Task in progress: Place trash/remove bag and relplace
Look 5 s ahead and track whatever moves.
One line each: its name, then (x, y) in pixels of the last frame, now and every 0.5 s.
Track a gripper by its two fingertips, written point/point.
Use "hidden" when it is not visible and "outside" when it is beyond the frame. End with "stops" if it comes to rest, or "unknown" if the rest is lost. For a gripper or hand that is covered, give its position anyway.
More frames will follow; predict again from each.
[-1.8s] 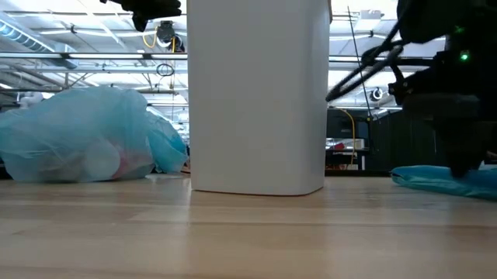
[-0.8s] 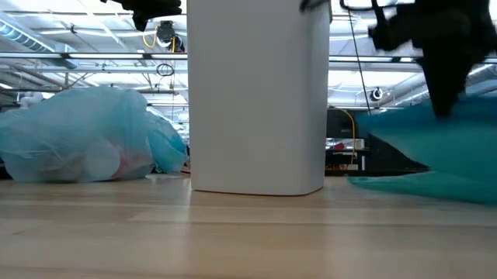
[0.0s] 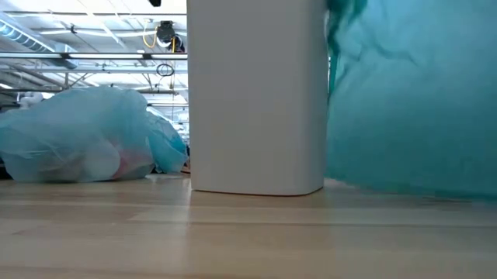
empty teal trash bag: (415, 97) (415, 45) (356, 19) (354, 15) (349, 10) (338, 9) hidden hidden hidden (339, 9) (344, 11)

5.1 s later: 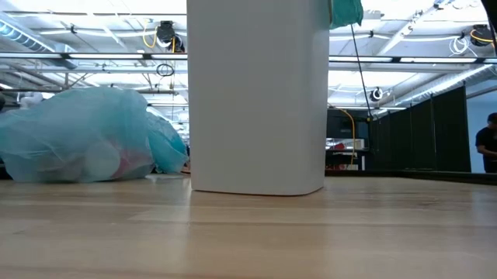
empty teal trash bag: (345, 12) (346, 14) (345, 15) (344, 16) hidden hidden hidden hidden (333, 9) (332, 7) hidden
robot's right gripper: outside outside outside outside outside outside outside outside outside outside (257, 23)/(257, 23)

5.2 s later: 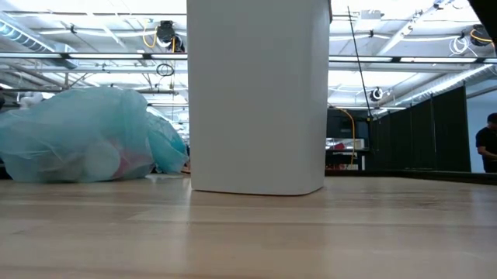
robot's right gripper: (255, 44)/(255, 44) outside (315, 4)/(315, 4) (278, 39)/(278, 39) (252, 40)/(253, 53) (235, 20)/(232, 44) (228, 2)/(228, 2) outside (267, 30)/(267, 30) outside/(284, 14) (293, 16)/(295, 17)

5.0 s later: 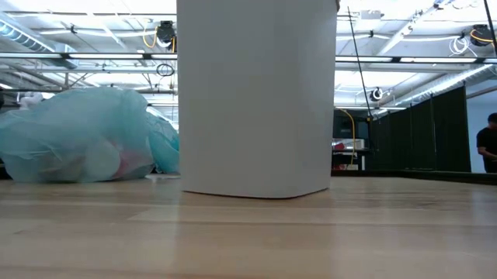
white trash bin: (256, 94) (256, 94) (256, 94) (264, 94) (271, 94) (278, 95) (284, 95) stops
robot's right gripper: (294, 20)/(295, 20) (262, 28)/(262, 29) (282, 27)/(282, 27) (302, 21)/(302, 21) outside (263, 33)/(263, 33) (299, 1)/(299, 1) outside outside (300, 3)/(300, 3) (301, 19)/(301, 19)

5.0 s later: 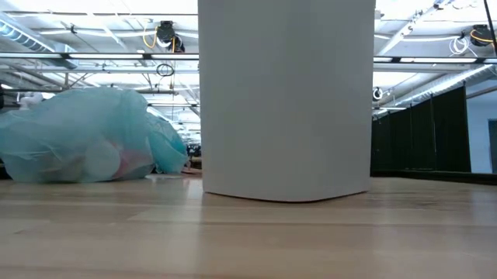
robot's left gripper: outside outside outside outside outside outside (227, 20)/(227, 20) (231, 14)/(231, 14) stops
robot's right gripper: (301, 19)/(301, 19) (303, 20)/(303, 20) (303, 20)/(303, 20) (303, 20)/(303, 20) (312, 21)/(312, 21) (340, 22)/(340, 22) (351, 35)/(351, 35) (347, 7)/(347, 7) outside (297, 26)/(297, 26) (308, 47)/(308, 47)

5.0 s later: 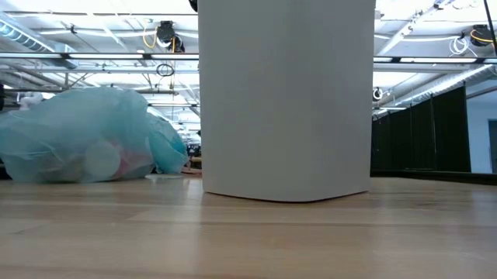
empty teal trash bag: hidden hidden (193, 4) hidden (194, 4) (198, 6) (199, 5) (199, 5) (211, 5) (271, 6) (299, 6)
white trash bin: (286, 95) (286, 95) (286, 95) (286, 95) (286, 95) (291, 96) (291, 96) (291, 96) (292, 96) (294, 96) (299, 97)
robot's left gripper: (231, 11)/(231, 11) outside (215, 13)/(215, 13) (207, 7)/(207, 7) (214, 5)/(214, 5) (220, 22)/(220, 22) (227, 15)/(227, 15) stops
robot's right gripper: (308, 47)/(308, 47) (321, 36)/(321, 36) (350, 11)/(350, 11) outside (369, 4)/(369, 4) (392, 32)/(392, 32) outside outside outside (371, 15)/(371, 15) (397, 35)/(397, 35)

